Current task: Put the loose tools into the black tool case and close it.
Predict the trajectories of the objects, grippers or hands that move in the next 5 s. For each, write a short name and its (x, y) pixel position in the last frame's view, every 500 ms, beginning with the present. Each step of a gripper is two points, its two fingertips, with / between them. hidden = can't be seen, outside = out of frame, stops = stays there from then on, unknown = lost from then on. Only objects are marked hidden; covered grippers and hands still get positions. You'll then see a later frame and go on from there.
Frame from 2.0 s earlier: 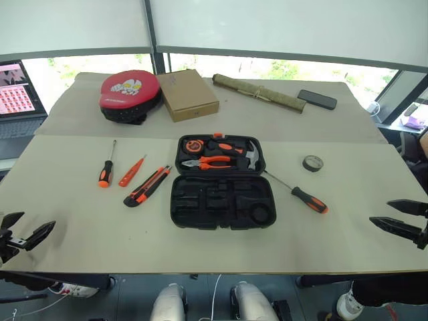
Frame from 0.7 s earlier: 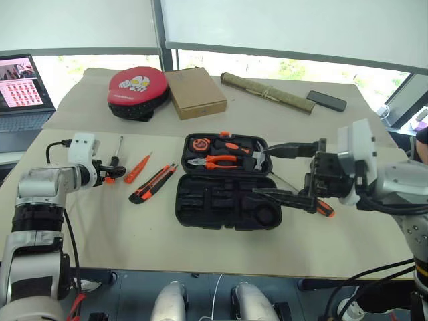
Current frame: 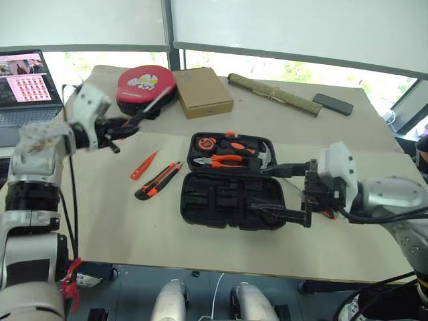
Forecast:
short black and orange screwdriver: (142, 114) (195, 149) (212, 174) (215, 178) stops
long black and orange screwdriver: (311, 199) (309, 197) (309, 196) (308, 196) (308, 196) (309, 196) (311, 196) (307, 194) (312, 197) (302, 196) (258, 184)
left gripper: (131, 120)/(140, 128) (184, 149)/(187, 157) (204, 171)/(205, 178) (209, 174)/(208, 181) (211, 176)/(210, 180) (218, 168)/(216, 176) (227, 145)/(225, 162) (230, 156)/(224, 188) (226, 169)/(219, 201) (222, 169)/(215, 201) (213, 172)/(207, 205)
right gripper: (259, 172)/(251, 205) (271, 175)/(259, 205) (281, 175)/(267, 201) (281, 175)/(266, 202) (280, 176)/(265, 204) (295, 179)/(277, 204) (335, 187)/(310, 204) (356, 206)/(332, 217) (331, 203)/(315, 212) (317, 201)/(309, 208) (274, 183)/(271, 194)

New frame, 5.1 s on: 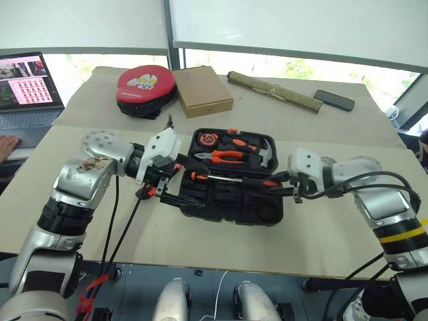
long black and orange screwdriver: (249, 182) (249, 185) (246, 187) stops
orange voltage tester pen: hidden (143, 166) (142, 167) (142, 167) (140, 167) (139, 167) (141, 167) (141, 166) (137, 162) (161, 163) (206, 181)
left gripper: (211, 173)/(205, 205) (210, 171)/(205, 203) (211, 166)/(207, 198) (213, 165)/(209, 198) (200, 167)/(199, 198) (137, 177)/(151, 200) (124, 173)/(137, 187) (143, 161)/(149, 165) (140, 159)/(145, 163) (162, 161)/(164, 166) (204, 179)/(203, 184)
right gripper: (265, 179)/(263, 191) (262, 181)/(263, 193) (256, 173)/(254, 190) (240, 183)/(241, 188) (237, 181)/(238, 187) (247, 166)/(244, 179) (249, 170)/(242, 198) (253, 174)/(242, 205) (259, 177)/(247, 207) (267, 184)/(253, 213) (269, 189)/(254, 217)

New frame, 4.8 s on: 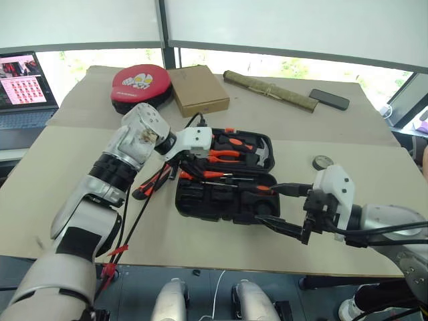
orange voltage tester pen: (204, 175) (209, 190) (207, 189) (206, 189) (207, 189) (207, 190) (206, 190) (204, 190) (210, 189) (208, 190) (206, 190)
left gripper: (203, 173)/(202, 179) (206, 188)/(204, 193) (205, 187)/(203, 193) (203, 174)/(200, 190) (211, 174)/(208, 181) (209, 177)/(207, 181) (205, 180)/(203, 184) (183, 162)/(187, 170) (118, 172)/(135, 188) (137, 174)/(153, 191) (150, 170)/(161, 183)
right gripper: (269, 188)/(255, 217) (270, 191)/(253, 219) (271, 190)/(253, 217) (270, 188)/(253, 215) (272, 186)/(254, 212) (272, 184)/(254, 211) (272, 183)/(254, 209) (269, 175)/(251, 203) (251, 175)/(241, 205) (249, 182)/(239, 214) (251, 184)/(239, 216)

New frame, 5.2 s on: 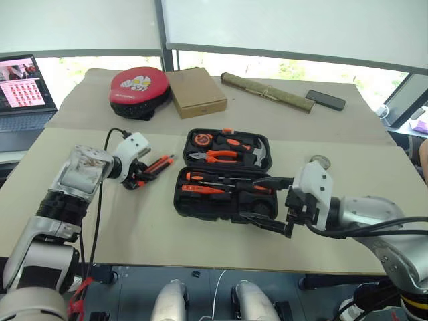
orange and black utility knife: (149, 172) (211, 189) (216, 202) (219, 205) stops
left gripper: (148, 168)/(157, 177) (203, 179)/(201, 196) (209, 194)/(206, 208) (213, 193)/(210, 209) (215, 184)/(213, 199) (215, 194)/(213, 198) (219, 194)/(217, 197) (224, 193)/(222, 197) (221, 196)/(219, 200) (224, 201)/(222, 204) (223, 193)/(220, 200)
right gripper: (252, 183)/(239, 214) (257, 189)/(243, 220) (264, 193)/(249, 222) (267, 194)/(251, 222) (268, 193)/(251, 221) (268, 193)/(251, 220) (268, 193)/(252, 220) (269, 194)/(253, 220) (270, 195)/(253, 221) (270, 196)/(254, 222) (282, 196)/(264, 221)

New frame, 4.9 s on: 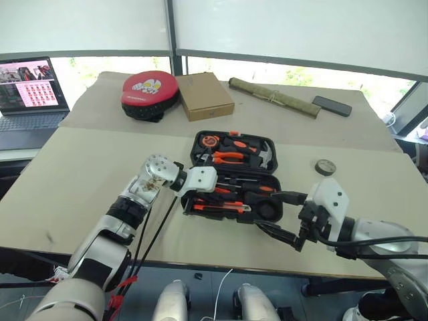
roll of black tape: (325, 168) (326, 167) (320, 164) (324, 162) (322, 162) (310, 154) (289, 183) (270, 207) (267, 209) (266, 208) (271, 213)
left gripper: (225, 199)/(223, 203) (215, 172)/(210, 192) (214, 155)/(214, 187) (217, 154)/(217, 187) (214, 152)/(215, 186) (216, 159)/(214, 193) (217, 169)/(214, 204) (218, 177)/(213, 211) (203, 170)/(201, 197) (167, 177)/(167, 180) (182, 187)/(182, 191)
right gripper: (271, 195)/(254, 221) (327, 199)/(304, 219) (357, 171)/(332, 189) (318, 150)/(307, 167) (316, 151)/(308, 172) (309, 152)/(301, 158) (287, 184)/(282, 191) (269, 210)/(265, 217) (280, 183)/(276, 204) (297, 187)/(297, 189) (286, 196)/(286, 199)

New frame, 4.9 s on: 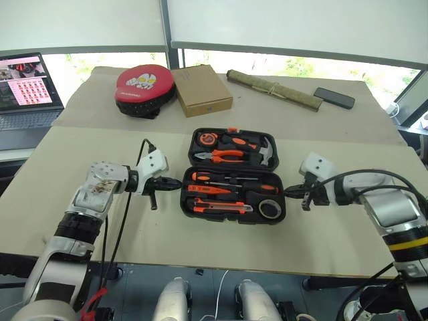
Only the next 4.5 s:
short black and orange screwdriver: (218, 177) (218, 197) (213, 215) (215, 215) (214, 216) (213, 215) (215, 197) (219, 192) (215, 192) hidden
long black and orange screwdriver: (247, 187) (251, 205) (249, 228) (250, 228) (250, 229) (248, 228) (248, 209) (251, 203) (246, 206) hidden
orange voltage tester pen: (211, 190) (213, 212) (205, 232) (207, 233) (206, 233) (205, 233) (208, 212) (212, 207) (205, 206) hidden
orange and black utility knife: (219, 207) (223, 230) (215, 255) (217, 255) (217, 257) (216, 255) (216, 232) (221, 226) (212, 226) hidden
roll of black tape: (270, 209) (278, 229) (274, 257) (276, 257) (275, 258) (273, 257) (271, 236) (274, 229) (265, 234) hidden
black tool case: (233, 177) (236, 195) (230, 217) (233, 217) (232, 217) (230, 216) (233, 191) (238, 182) (233, 191) (222, 209)
left gripper: (182, 183)/(182, 186) (181, 207)/(181, 211) (173, 225)/(171, 230) (163, 179)/(172, 193) (197, 181)/(187, 185) (192, 182)/(186, 186) (197, 163)/(189, 167) (194, 159)/(189, 164) (184, 161)/(184, 168) (137, 162)/(153, 184)
right gripper: (284, 191)/(284, 194) (293, 217)/(293, 221) (292, 247)/(292, 253) (323, 205)/(311, 218) (278, 190)/(282, 195) (275, 188)/(279, 192) (281, 172)/(283, 176) (287, 166)/(287, 171) (289, 182)/(287, 187) (305, 232)/(295, 259)

